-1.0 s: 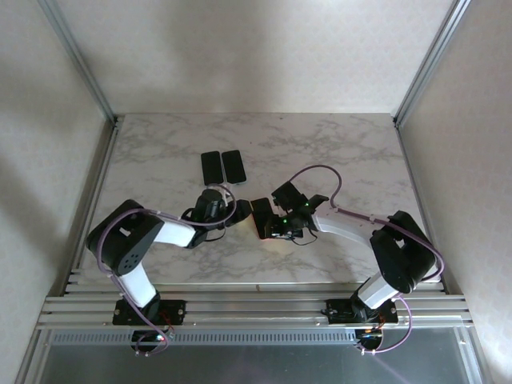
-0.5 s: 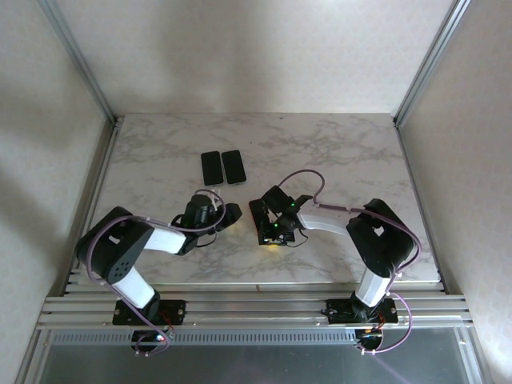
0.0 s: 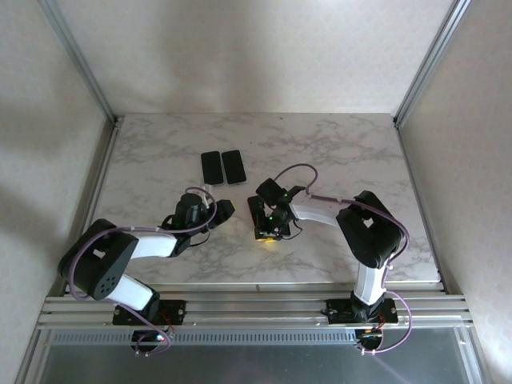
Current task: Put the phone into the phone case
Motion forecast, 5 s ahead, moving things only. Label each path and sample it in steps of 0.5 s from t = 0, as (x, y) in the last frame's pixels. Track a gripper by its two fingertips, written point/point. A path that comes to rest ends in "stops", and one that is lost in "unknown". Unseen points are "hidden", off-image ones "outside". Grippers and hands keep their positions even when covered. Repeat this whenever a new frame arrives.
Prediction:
black phone in red case: (260, 215) (256, 202) (256, 200) (257, 200) (257, 200) (260, 196) (262, 189) (260, 184) (259, 181) (259, 177) (257, 171)
robot's left gripper: (228, 209)/(233, 205) (228, 212)/(234, 209) (239, 198)/(245, 194) (246, 194)/(251, 191) (251, 192)/(256, 189) (252, 191)/(257, 188) (242, 176)/(247, 172) (232, 190)/(237, 186) (225, 191)/(231, 187) (223, 194)/(229, 191) (223, 195)/(229, 192)
robot's right gripper: (259, 239)/(265, 239) (255, 224)/(260, 225) (254, 222)/(260, 223) (254, 222)/(260, 223) (254, 222)/(260, 223) (257, 220)/(262, 221) (258, 213)/(263, 214) (258, 201)/(263, 202) (255, 191)/(260, 192) (263, 202)/(268, 203) (259, 202)/(264, 203)

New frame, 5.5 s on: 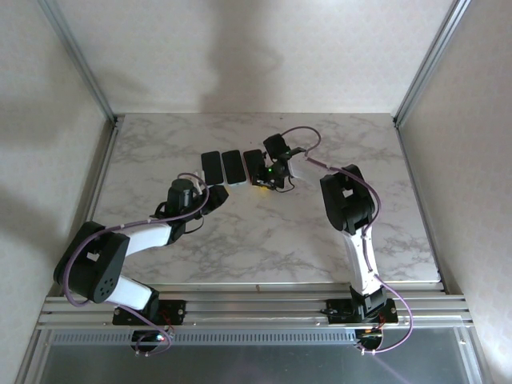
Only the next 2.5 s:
robot's left gripper: (221, 195)/(227, 191) (196, 192)/(215, 180) (150, 174)/(174, 163) (133, 173)/(158, 162) (134, 189)/(160, 181) (138, 186)/(165, 180)
robot's right gripper: (255, 185)/(260, 187) (265, 188)/(284, 192) (311, 191)/(339, 194) (336, 189)/(364, 191) (337, 182)/(364, 184) (335, 184)/(362, 186)

